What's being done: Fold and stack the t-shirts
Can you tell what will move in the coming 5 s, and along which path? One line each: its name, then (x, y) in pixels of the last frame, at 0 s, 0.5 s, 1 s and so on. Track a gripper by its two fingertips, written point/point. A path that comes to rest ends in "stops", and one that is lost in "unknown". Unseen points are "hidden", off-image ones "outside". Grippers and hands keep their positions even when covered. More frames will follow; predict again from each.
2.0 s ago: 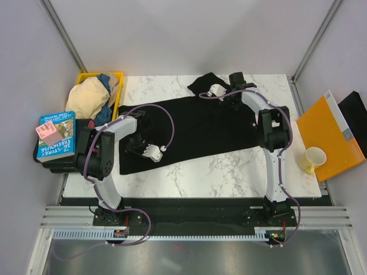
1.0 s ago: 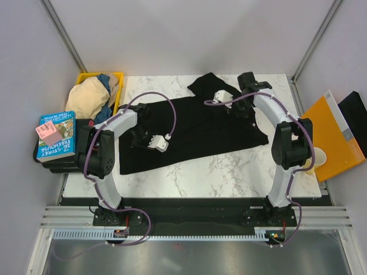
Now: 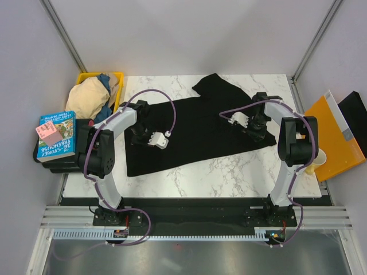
robot's right gripper: (255, 141)/(256, 140) (230, 109)/(230, 109) (223, 118)/(223, 118) (218, 120)/(218, 120) (219, 118)/(219, 118) (221, 111)/(221, 111) (222, 108)/(222, 108) (222, 115)/(222, 115) (218, 112)/(218, 110) stops

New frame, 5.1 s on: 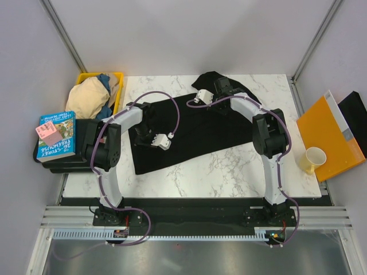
robot's left gripper: (145, 150)/(145, 151) (145, 150)/(145, 150) (145, 149)/(145, 149) (150, 128)/(150, 128) (130, 85)/(143, 96) (127, 82)/(142, 92) (127, 84)/(142, 93) (127, 84)/(142, 93) (128, 87)/(143, 95) (128, 86)/(143, 96) (142, 100)/(151, 114)
robot's right gripper: (219, 113)/(219, 111) (218, 115)/(219, 112) (218, 116)/(219, 112) (216, 105)/(222, 92) (223, 111)/(232, 97) (224, 121)/(232, 106) (217, 129)/(223, 114) (212, 134)/(217, 121) (209, 141)/(214, 127) (214, 145)/(219, 131) (219, 107)/(228, 92)

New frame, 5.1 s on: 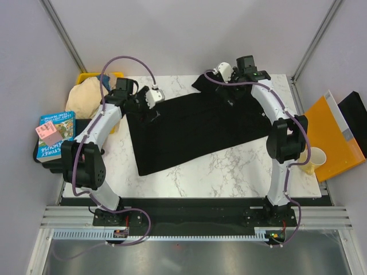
robot's left gripper: (148, 105)/(155, 121) (154, 122)/(154, 139) (152, 137)/(148, 153) (150, 147)/(147, 157) (148, 148)/(147, 152) (147, 150)/(145, 155) (147, 154)/(146, 156) (145, 154)/(145, 154) (142, 151)/(142, 151) (140, 144)/(136, 155) (146, 136)/(145, 139)
robot's right gripper: (226, 102)/(237, 88) (234, 116)/(244, 104) (237, 117)/(247, 105) (237, 117)/(247, 105) (236, 118)/(246, 106) (236, 118)/(246, 106) (236, 118)/(246, 106) (236, 118)/(246, 105) (236, 117)/(246, 105) (236, 117)/(246, 105) (242, 118)/(250, 105)

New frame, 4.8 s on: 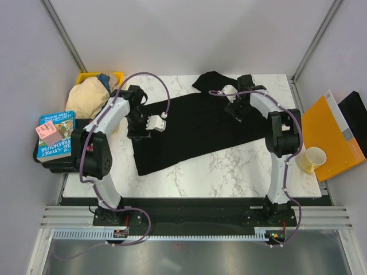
black t-shirt: (200, 124) (200, 124) (200, 124) (199, 126) (200, 135) (200, 147) stops
robot's left gripper: (142, 129)/(139, 141) (149, 141)/(149, 141) (149, 156)/(149, 156) (146, 168)/(146, 168) (139, 175)/(139, 175) (134, 184)/(134, 184) (146, 133)/(143, 145) (137, 112)/(143, 125) (131, 108)/(139, 122) (129, 106)/(137, 120) (131, 105)/(138, 119)
robot's right gripper: (239, 120)/(248, 107) (246, 116)/(250, 108) (256, 130)/(256, 130) (257, 128)/(257, 128) (258, 142)/(258, 142) (258, 171)/(258, 171) (242, 148)/(251, 133) (224, 88)/(236, 80) (223, 90)/(235, 84) (215, 91)/(227, 87) (212, 92)/(223, 88)

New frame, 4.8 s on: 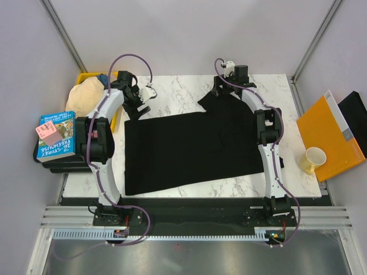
robot's left gripper: (130, 104)/(138, 119) (131, 105)/(138, 119) (131, 105)/(138, 119) (134, 106)/(139, 121) (129, 108)/(134, 122) (127, 114)/(131, 127) (128, 122)/(128, 122) (129, 122)/(129, 122) (129, 121)/(129, 121) (129, 119)/(129, 119) (124, 119)/(124, 119)
robot's right gripper: (212, 92)/(224, 87) (213, 92)/(223, 89) (220, 91)/(220, 91) (219, 90)/(219, 90) (217, 86)/(217, 86) (219, 86)/(219, 86) (220, 85)/(220, 85) (222, 80)/(222, 80) (223, 83)/(223, 83) (226, 80)/(226, 80) (233, 90)/(233, 90)

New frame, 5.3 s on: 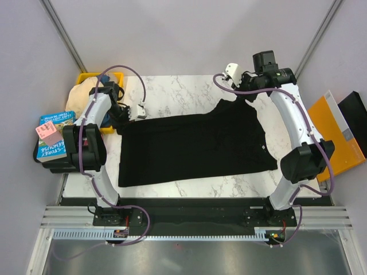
black t-shirt: (197, 146) (197, 154) stops
robot's left gripper: (123, 130)/(123, 130) (123, 135)/(123, 135) (127, 139)/(127, 139) (126, 146)/(126, 146) (124, 148)/(124, 148) (124, 152)/(124, 152) (125, 149)/(121, 160) (127, 120)/(124, 132) (133, 133)/(130, 144) stops
robot's right gripper: (240, 96)/(240, 96) (245, 130)/(245, 130) (247, 135)/(247, 135) (246, 138)/(246, 138) (248, 143)/(248, 143) (249, 147)/(249, 147) (252, 156)/(248, 144) (250, 153)/(248, 145) (238, 135)/(238, 134) (232, 138)/(231, 136) (232, 145)/(232, 139)

